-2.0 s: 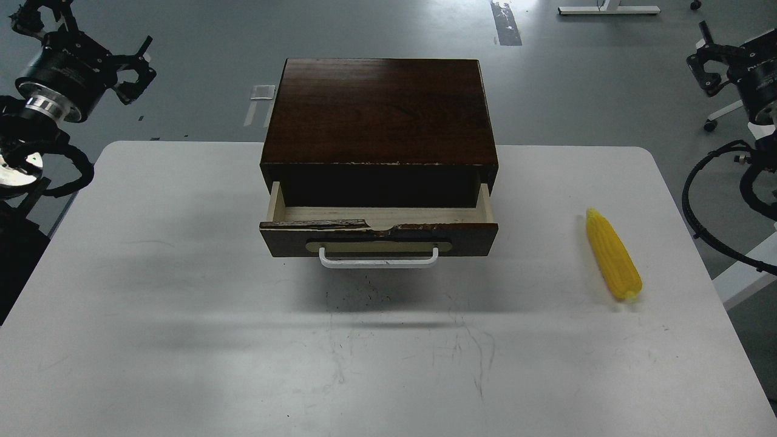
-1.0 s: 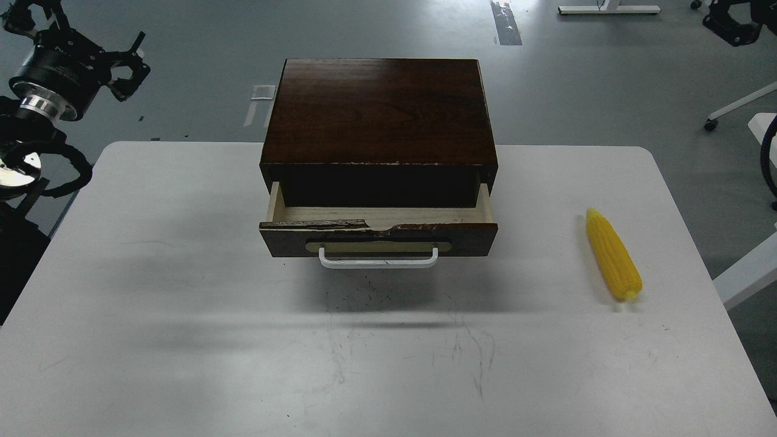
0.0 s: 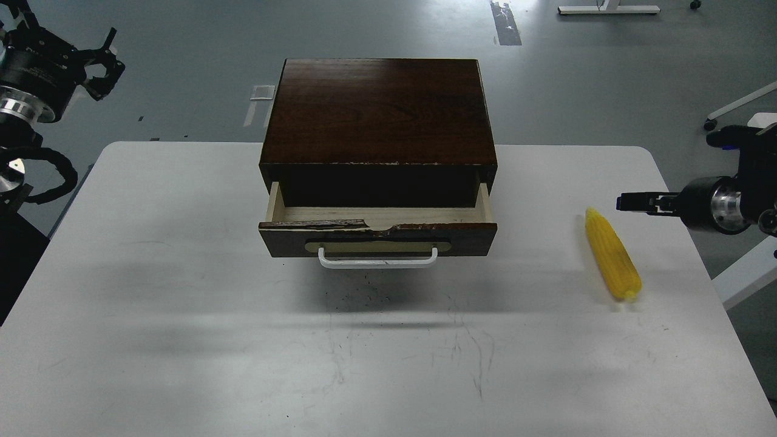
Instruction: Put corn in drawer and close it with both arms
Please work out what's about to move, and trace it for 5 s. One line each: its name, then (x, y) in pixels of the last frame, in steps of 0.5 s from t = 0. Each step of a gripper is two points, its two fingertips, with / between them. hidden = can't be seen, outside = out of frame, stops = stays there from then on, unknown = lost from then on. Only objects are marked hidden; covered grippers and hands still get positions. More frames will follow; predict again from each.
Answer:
yellow corn cob: (613, 255) (613, 255) (611, 255) (594, 105) (472, 45) (405, 133) (378, 181) (378, 187) (364, 188) (361, 198) (358, 200)
robot's left gripper: outside/(104, 24) outside/(94, 26) outside/(90, 25) outside/(82, 25) outside/(81, 26) outside/(68, 23) outside/(64, 22) outside/(61, 20) outside/(50, 14) outside (311, 55)/(311, 55)
robot's right gripper: (624, 202)/(668, 208) (597, 233)/(629, 236) (603, 251)/(614, 252) (602, 94)/(605, 94) (425, 39)/(427, 37) (397, 148)/(398, 144) (390, 193)/(393, 166) (380, 185)/(389, 146) (372, 142)/(395, 85) outside outside

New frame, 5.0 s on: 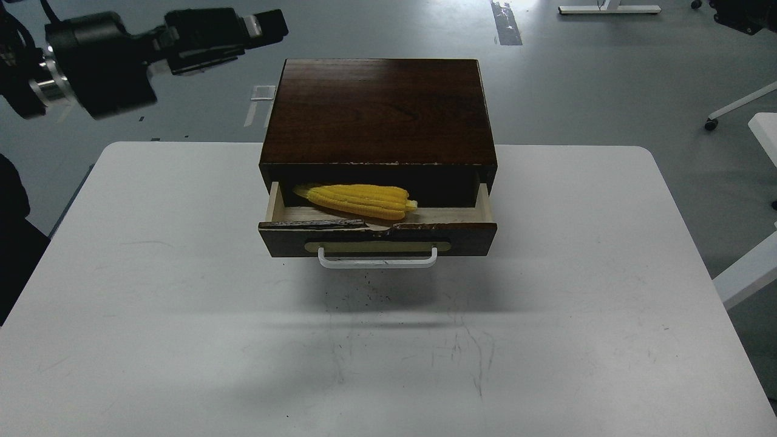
dark wooden drawer with white handle: (379, 223) (379, 223) (379, 223) (378, 222) (377, 218) (376, 212) (377, 206) (376, 198) (378, 191) stops
robot's left gripper: (315, 60)/(315, 60) (417, 253)/(417, 253) (403, 274)/(403, 274) (384, 275)/(384, 275) (370, 255)/(370, 255) (366, 247)/(366, 247) (370, 239)/(370, 239) (362, 230)/(362, 230) (360, 216)/(360, 216) (359, 211)/(359, 211) (382, 218)/(382, 218)
robot's right gripper: outside outside outside/(718, 24) outside/(727, 30) outside/(729, 27) outside/(743, 43) outside/(722, 73) (771, 37)/(711, 87) (769, 45)/(710, 94) stops

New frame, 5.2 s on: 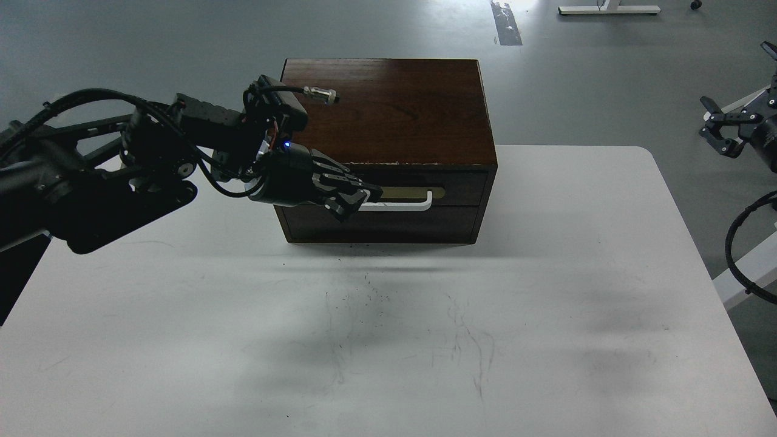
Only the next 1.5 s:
robot's left gripper: (377, 206)/(377, 206) (271, 16)/(271, 16) outside/(132, 37) (93, 60)/(143, 92)
robot's right gripper: (772, 49)/(713, 98) outside/(717, 82) outside/(721, 62) (738, 58)/(676, 93)

